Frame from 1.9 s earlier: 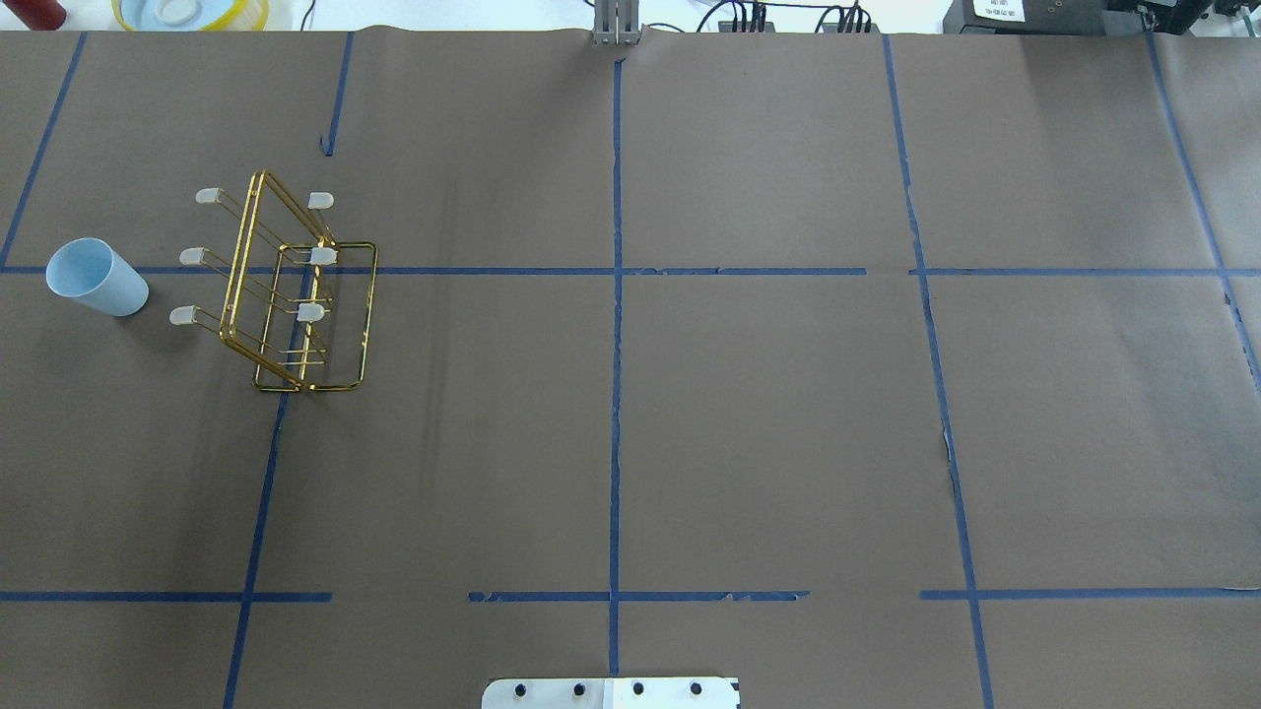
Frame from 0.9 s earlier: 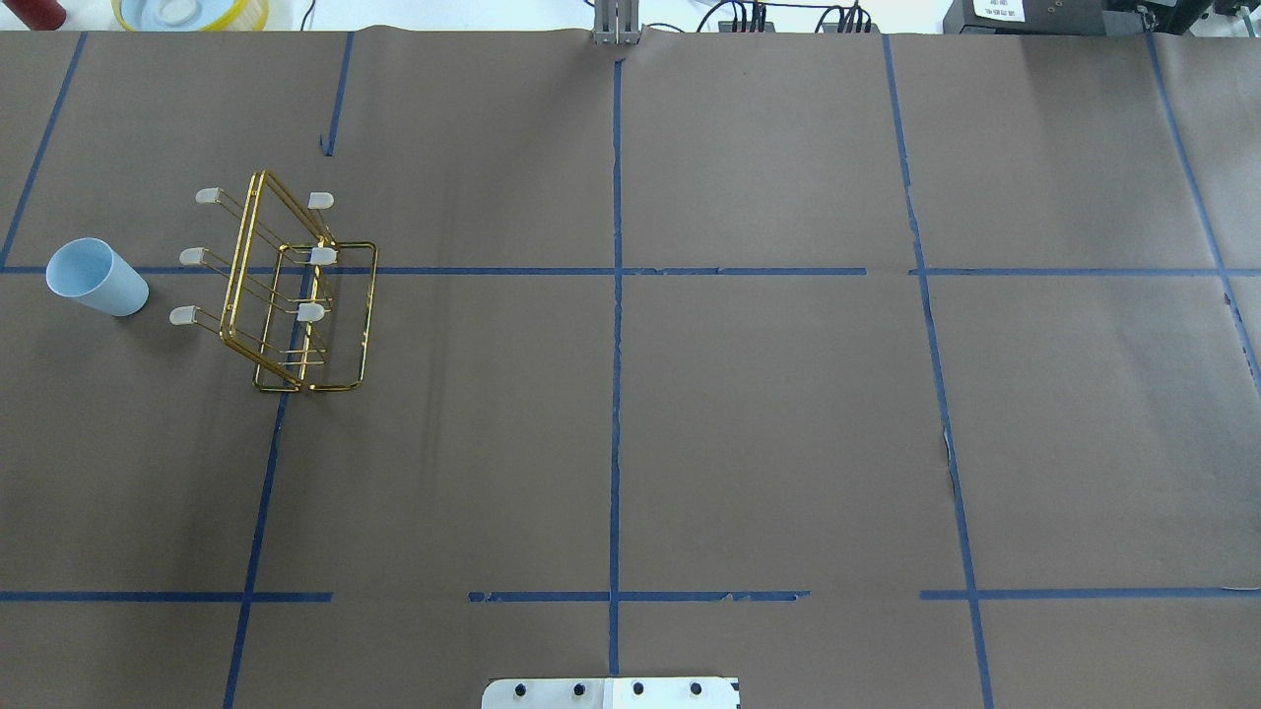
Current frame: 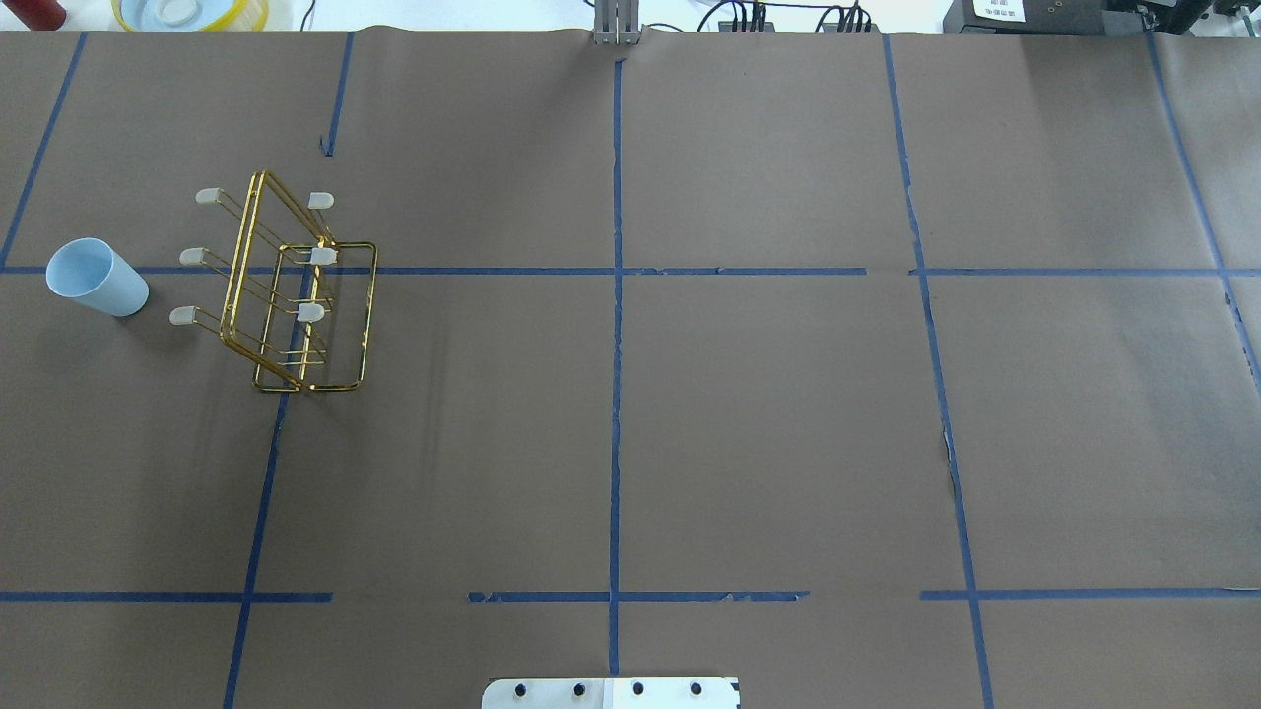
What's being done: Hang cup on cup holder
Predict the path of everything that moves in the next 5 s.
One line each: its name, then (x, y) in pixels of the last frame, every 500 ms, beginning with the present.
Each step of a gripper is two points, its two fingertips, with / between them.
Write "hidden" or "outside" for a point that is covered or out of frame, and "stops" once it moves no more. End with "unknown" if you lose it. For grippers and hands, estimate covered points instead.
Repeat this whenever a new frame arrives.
robot's left gripper: outside outside outside/(54, 277) (26, 301)/(103, 280) (29, 305)/(104, 282) (37, 308)/(112, 285) (49, 297)/(122, 274) (61, 289)/(131, 265) (59, 285)/(129, 261) (74, 289)/(143, 265) (87, 301)/(156, 279)

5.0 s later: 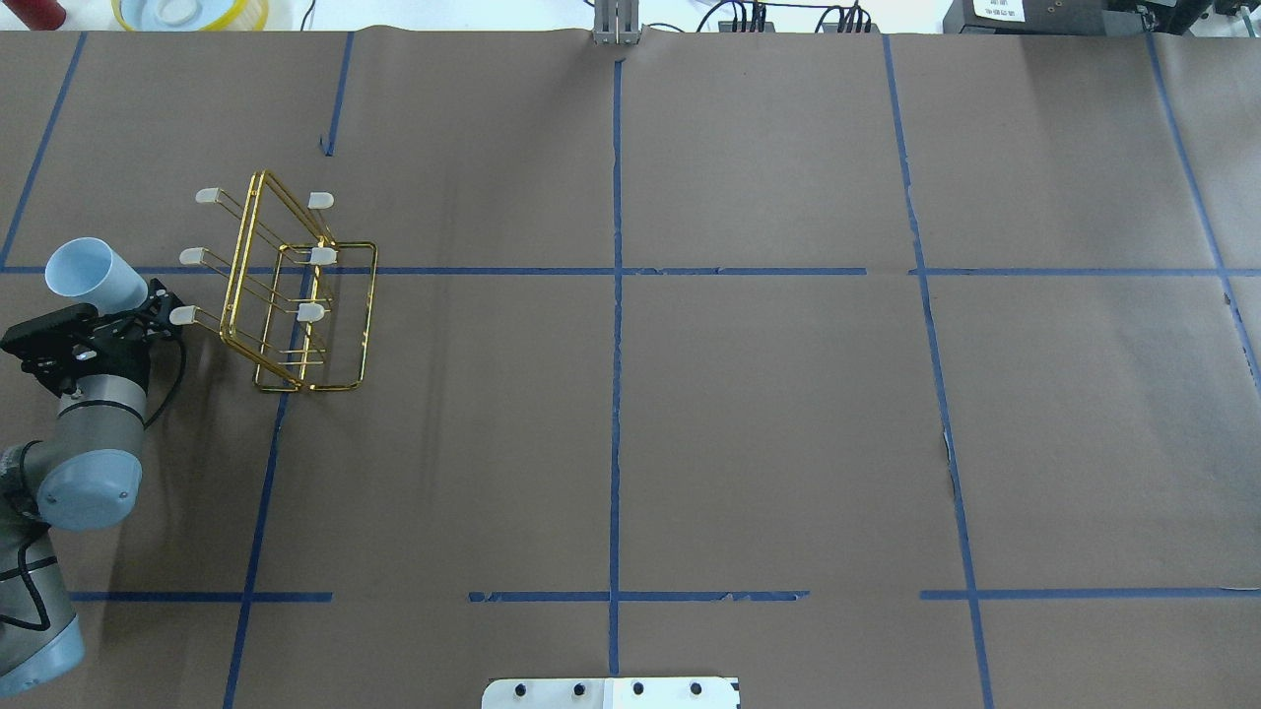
light blue cup: (97, 278) (92, 277) (87, 275) (82, 272) (76, 269) (57, 254) (19, 220) (10, 204) (12, 195) (19, 168) (33, 179)
robot's left gripper: (87, 301)/(156, 279) (76, 299)/(146, 277) (60, 291)/(131, 268) (58, 288)/(128, 265) (61, 284)/(124, 263) (59, 262)/(108, 243) (18, 229)/(68, 210) outside/(28, 201) outside/(15, 157) (17, 177)/(3, 127) (69, 200)/(19, 141)

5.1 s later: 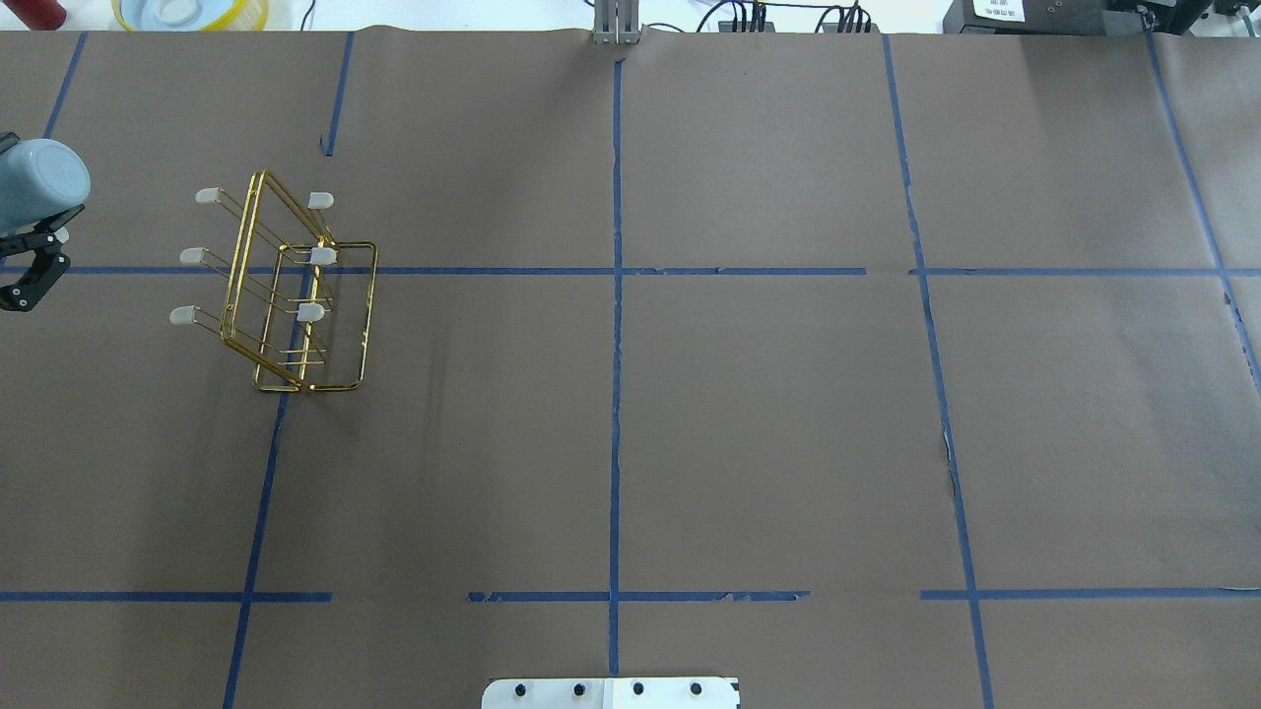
light blue cup: (37, 183) (34, 192) (39, 218) (45, 247) (72, 266) (107, 275) (130, 282) (150, 288) (156, 289) (201, 331) (199, 335)
robot's left gripper: (76, 202)/(20, 144) (81, 205)/(6, 153) (80, 232)/outside (76, 249)/outside (112, 254)/(39, 247) (148, 260)/(78, 255) (176, 267)/(110, 262) (183, 273)/(118, 269) (190, 276)/(119, 271) (200, 281)/(109, 275) (189, 249)/(90, 234)

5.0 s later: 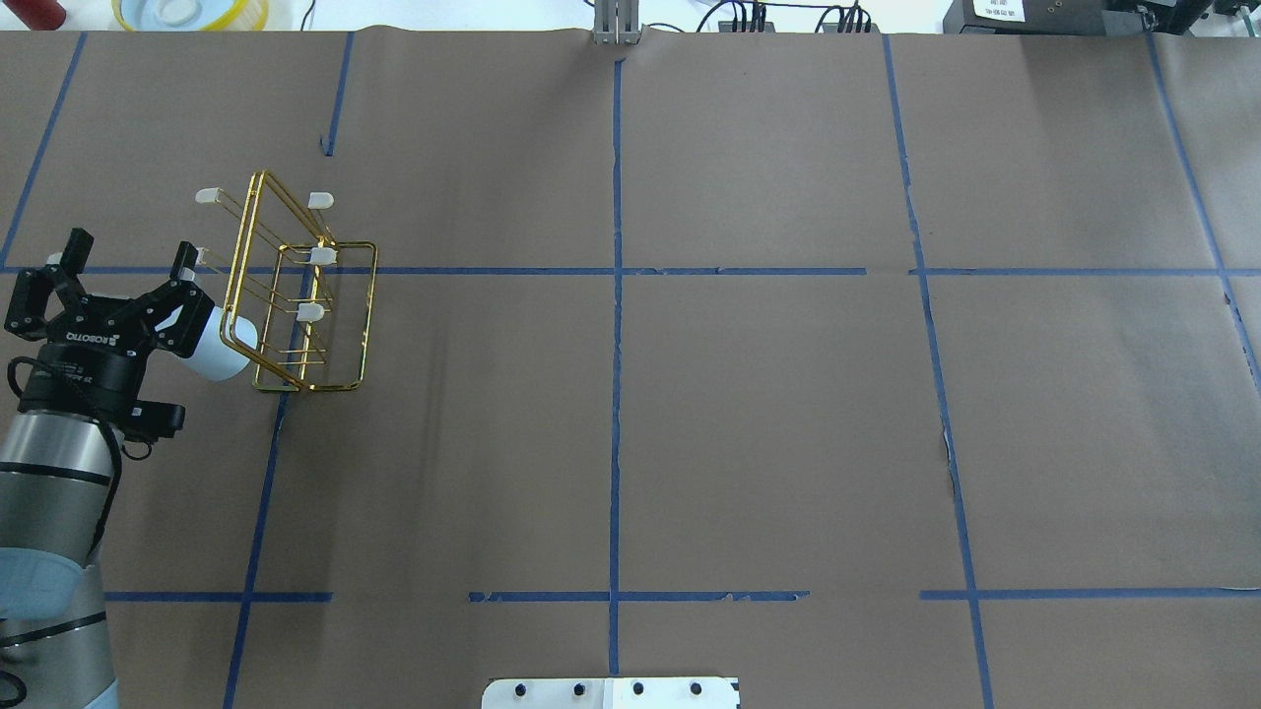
robot's left gripper: (189, 249)/(90, 234) (156, 196)/(48, 151) (75, 181)/outside (9, 191)/outside outside outside outside outside outside outside outside

